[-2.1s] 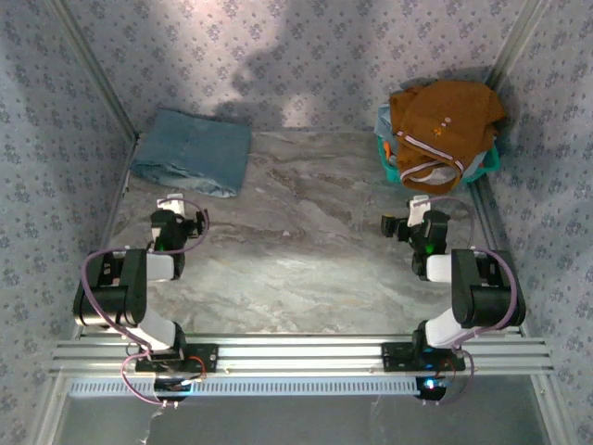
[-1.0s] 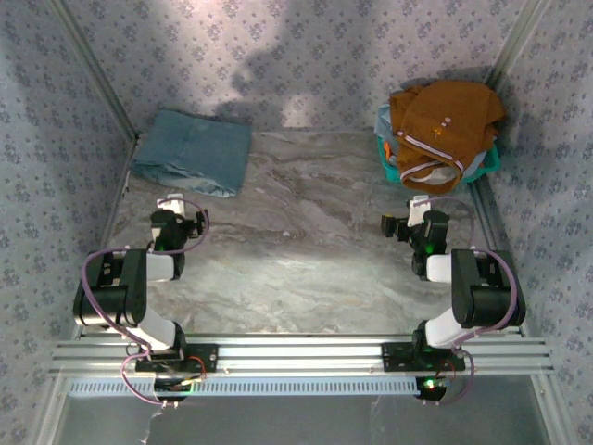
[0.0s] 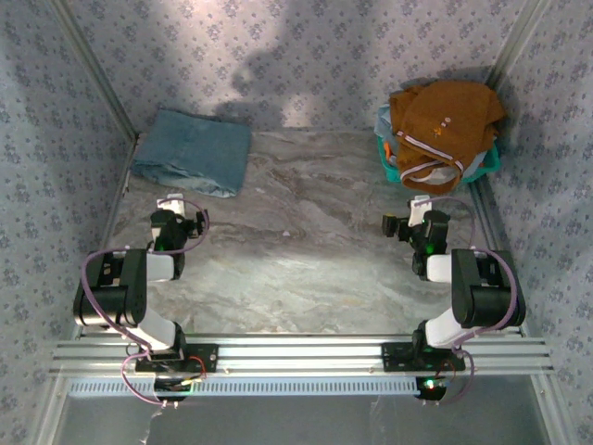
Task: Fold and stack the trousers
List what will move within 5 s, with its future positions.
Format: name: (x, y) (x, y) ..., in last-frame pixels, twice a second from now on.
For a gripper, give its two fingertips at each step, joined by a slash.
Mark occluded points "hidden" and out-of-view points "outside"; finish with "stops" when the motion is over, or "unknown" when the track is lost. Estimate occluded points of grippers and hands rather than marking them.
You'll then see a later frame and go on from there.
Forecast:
brown trousers: (443, 130) (443, 130) (443, 130) (443, 130) (443, 130) (442, 129) (439, 125) (419, 134) (386, 159) (366, 199) (363, 203)
robot's left gripper: (168, 213)/(199, 210) (163, 201)/(196, 198) (147, 187)/(178, 172) (153, 239)/(170, 213) (177, 238)/(195, 216) (184, 235)/(202, 213) (185, 232)/(204, 211) (181, 223)/(201, 203) (170, 218)/(191, 196) (203, 223)/(231, 210) (241, 238)/(271, 234)
robot's right gripper: (389, 214)/(419, 212) (386, 204)/(418, 201) (402, 149)/(437, 158) (428, 153)/(453, 177) (445, 145)/(471, 169) (442, 147)/(464, 168) (439, 142)/(441, 144) (394, 114)/(397, 115) (257, 207)/(283, 193) (341, 179)/(373, 181) (409, 186)/(436, 207)

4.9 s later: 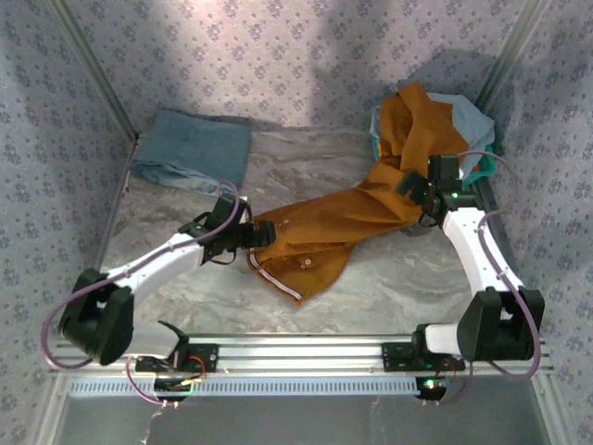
brown trousers: (363, 203) (363, 201) (345, 197) (304, 221) (270, 245) (283, 248) (284, 247) (284, 247) (283, 246) (289, 243) (324, 244)
robot's left gripper: (240, 237)/(270, 232) (261, 243)/(268, 242) (258, 222)/(259, 222) (210, 202)/(210, 201) (169, 217)/(169, 217) (166, 224)/(197, 207) (218, 284)/(243, 285) (235, 297)/(260, 300) (255, 299)/(255, 299) (235, 276)/(235, 276) (202, 223)/(202, 223)
robot's right gripper: (407, 186)/(436, 206) (398, 195)/(405, 201) (395, 148)/(396, 149) (342, 156)/(344, 155) (324, 196)/(326, 195) (332, 197)/(358, 198) (358, 259)/(380, 261) (357, 289)/(372, 292) (364, 288)/(365, 288) (380, 267)/(380, 267) (432, 218)/(433, 218)

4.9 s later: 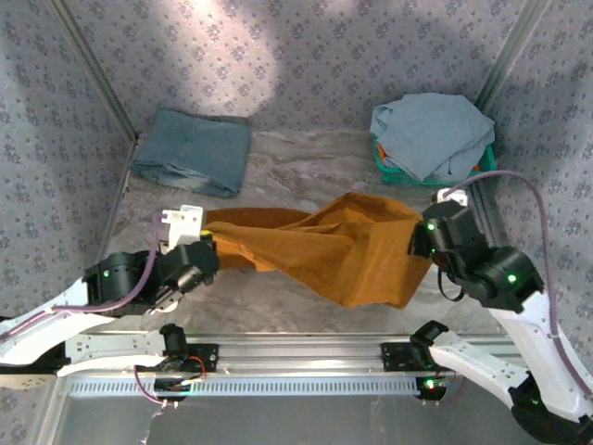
brown trousers: (324, 246) (319, 234) (299, 214) (301, 208) (302, 205) (302, 205) (302, 205) (294, 207) (283, 216) (272, 229) (265, 236)
robot's left gripper: (206, 233)/(206, 233) (216, 195)/(216, 195) (207, 149)/(207, 149) (211, 111)/(243, 110) (173, 223)/(207, 213) (186, 230)/(213, 221) (200, 224)/(208, 221) (198, 218)/(199, 218) (181, 198)/(182, 198) (137, 244)/(165, 227) (209, 229)/(234, 217)
robot's right gripper: (424, 226)/(424, 226) (421, 194)/(421, 194) (400, 172)/(400, 173) (382, 153)/(400, 160) (340, 206)/(365, 206) (343, 252)/(367, 252) (356, 263)/(378, 265) (368, 255)/(368, 255) (385, 224)/(385, 224) (373, 234)/(388, 237) (360, 251)/(382, 260)

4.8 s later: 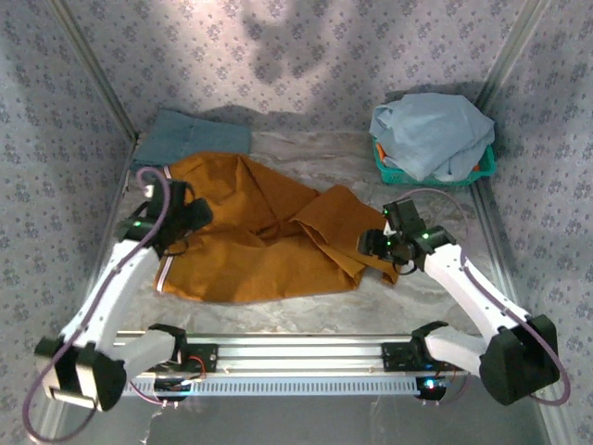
brown trousers: (265, 236) (265, 236) (262, 242) (259, 247) (259, 247) (259, 245) (255, 244) (259, 242) (269, 242) stops
robot's left gripper: (177, 225)/(202, 211) (211, 254)/(233, 240) (187, 263)/(203, 244) (175, 272)/(191, 253) (184, 265)/(202, 247) (185, 263)/(203, 244) (182, 254)/(201, 237) (185, 237)/(205, 221) (203, 225)/(226, 211) (205, 248)/(229, 233) (203, 256)/(226, 240)
robot's right gripper: (363, 246)/(382, 251) (360, 253)/(382, 271) (373, 247)/(390, 269) (357, 270)/(373, 292) (355, 285)/(366, 311) (372, 286)/(372, 286) (404, 218)/(404, 218) (441, 173)/(442, 173) (418, 150)/(435, 168) (342, 249)/(363, 251) (364, 271)/(383, 277)

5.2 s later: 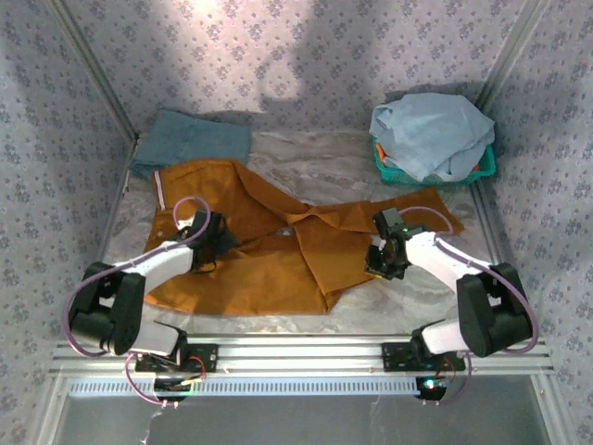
brown trousers: (269, 242) (272, 242) (278, 244) (284, 246) (285, 247) (279, 254) (278, 257) (278, 258) stops
robot's left gripper: (203, 256)/(226, 240) (203, 255)/(225, 239) (198, 255)/(221, 239) (212, 254)/(236, 241) (221, 263)/(243, 247) (203, 265)/(220, 244) (190, 266)/(211, 247) (190, 262)/(209, 242) (176, 281)/(192, 259) (181, 254)/(199, 234) (181, 256)/(196, 235)
robot's right gripper: (370, 271)/(376, 273) (407, 256)/(408, 256) (486, 240)/(495, 258) (393, 235)/(394, 235) (395, 278)/(395, 278) (423, 283)/(423, 283) (395, 260)/(395, 260) (416, 272)/(416, 273) (426, 291)/(426, 291) (389, 260)/(389, 260) (404, 275)/(404, 275)

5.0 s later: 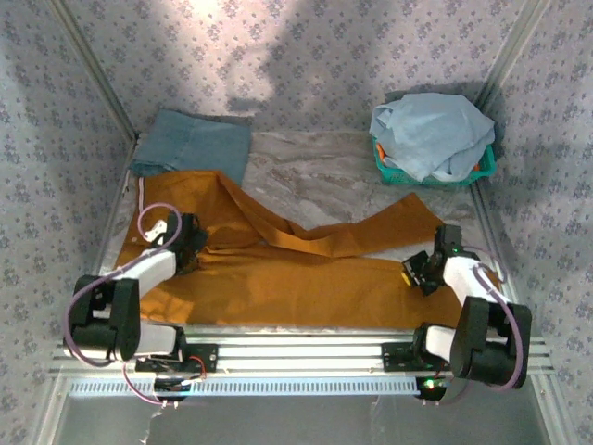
robot's left gripper: (180, 257)/(195, 236) (168, 265)/(183, 242) (241, 215)/(268, 215) (319, 215)/(336, 231) (319, 240)/(327, 248) (332, 212)/(332, 212) (328, 179)/(328, 179) (311, 148)/(333, 169) (243, 202)/(275, 207) (221, 234)/(251, 232) (210, 244)/(237, 240)
robot's right gripper: (405, 276)/(405, 276) (400, 239)/(406, 247) (389, 215)/(402, 227) (404, 223)/(416, 236) (407, 220)/(418, 233) (406, 224)/(417, 237) (403, 221)/(414, 233) (404, 219)/(418, 234) (409, 220)/(418, 237) (417, 223)/(417, 223) (457, 212)/(457, 212)

